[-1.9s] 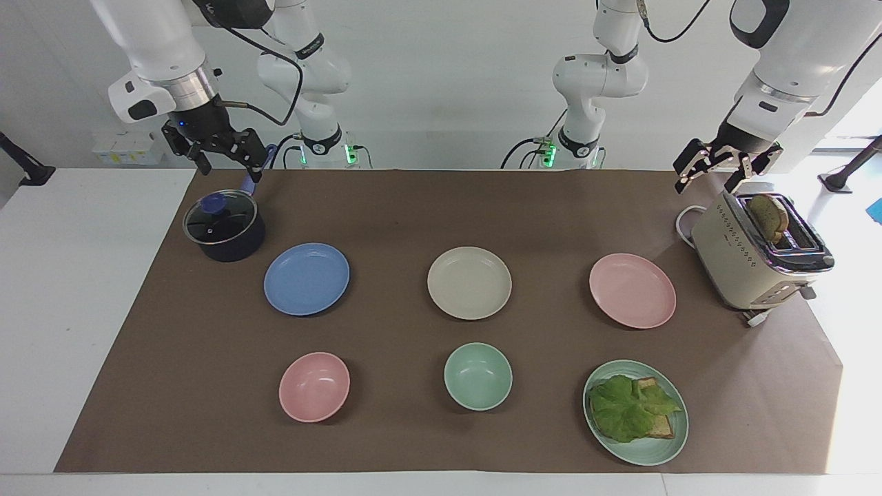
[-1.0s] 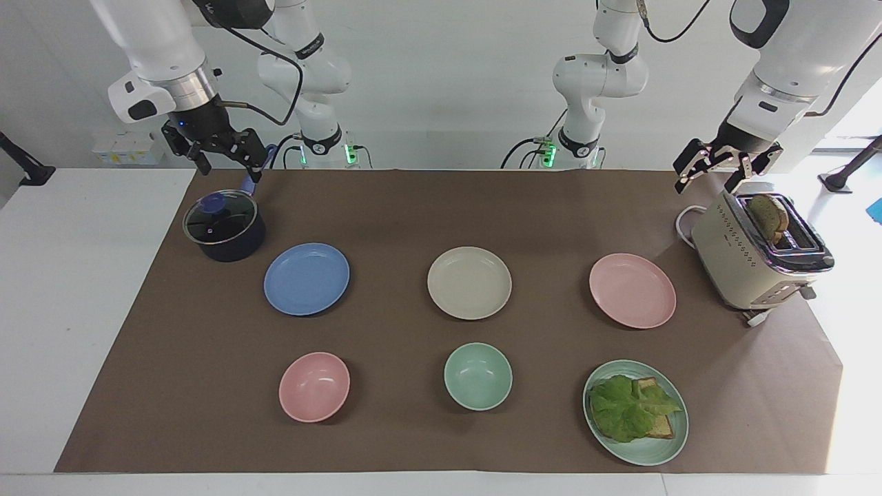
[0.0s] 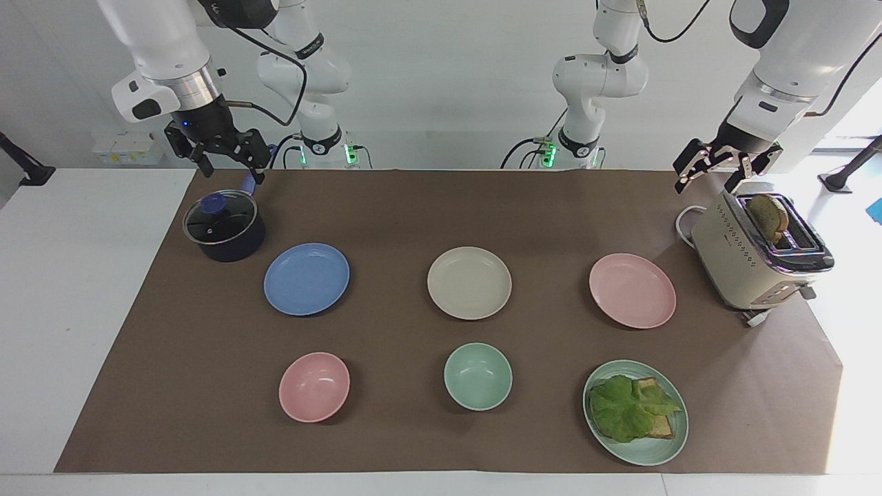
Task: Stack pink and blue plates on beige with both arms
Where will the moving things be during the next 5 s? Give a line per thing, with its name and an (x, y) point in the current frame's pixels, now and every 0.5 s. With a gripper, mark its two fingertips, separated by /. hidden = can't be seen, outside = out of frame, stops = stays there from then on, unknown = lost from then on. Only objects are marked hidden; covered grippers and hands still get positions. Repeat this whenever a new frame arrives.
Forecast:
pink plate: (633, 291) (633, 291) (633, 291) (633, 291) (633, 290) (633, 288) (619, 272) (558, 256) (500, 262) (473, 275) (470, 280)
robot's left gripper: (682, 189)/(728, 188) (682, 189)/(728, 188) (687, 209)/(728, 205) (666, 269)/(699, 262) (653, 281)/(681, 274) (664, 280)/(668, 279) (667, 254)/(669, 253) (595, 238)/(596, 237) (528, 246)/(530, 246) (505, 262)/(507, 262) (501, 269)/(526, 263)

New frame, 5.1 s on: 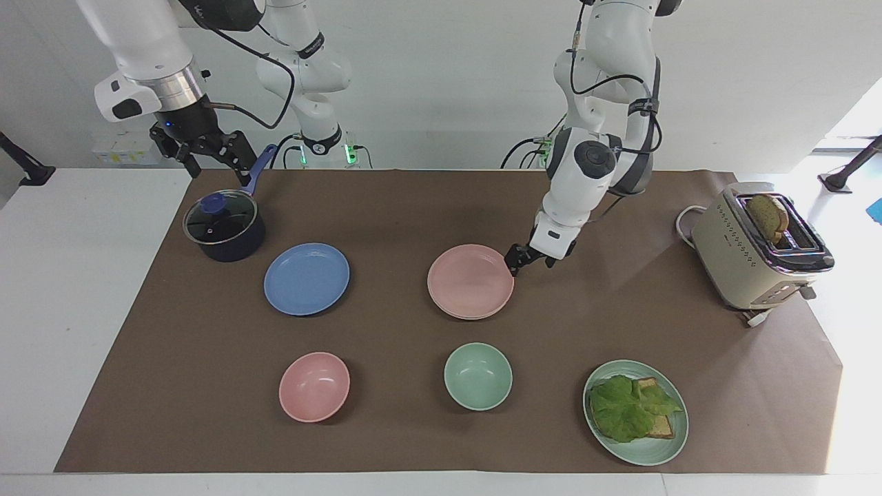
blue plate: (306, 278) (306, 278) (306, 278) (306, 278) (306, 278) (306, 278) (306, 278) (309, 278) (323, 265) (403, 257) (459, 259)
robot's left gripper: (515, 274)/(547, 266) (603, 273)/(643, 271) (683, 227)/(728, 229) (675, 191)/(723, 196) (682, 191)/(730, 195) stops
robot's right gripper: (198, 174)/(245, 181) (198, 174)/(245, 181) (187, 185)/(232, 194) (210, 236)/(253, 241) (237, 259)/(276, 262) (251, 272)/(282, 274) (263, 276)/(277, 277) (268, 275)/(270, 275) (275, 258)/(277, 258) (366, 252)/(368, 252) (414, 255)/(416, 255)

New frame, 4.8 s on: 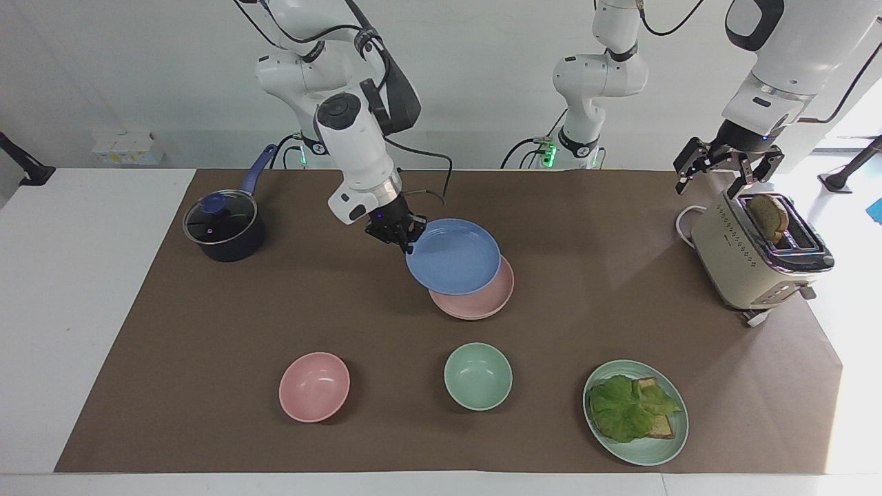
blue plate: (453, 256) (465, 262) (473, 266) (472, 268) (472, 273) stops
robot's right gripper: (408, 251)/(410, 251) (422, 259)/(424, 259) (431, 262)/(433, 262) (429, 264)/(431, 264) (431, 268)/(432, 268) (416, 270)/(439, 268) (350, 262)/(390, 263) (267, 221)/(311, 227) (229, 183)/(276, 189) stops

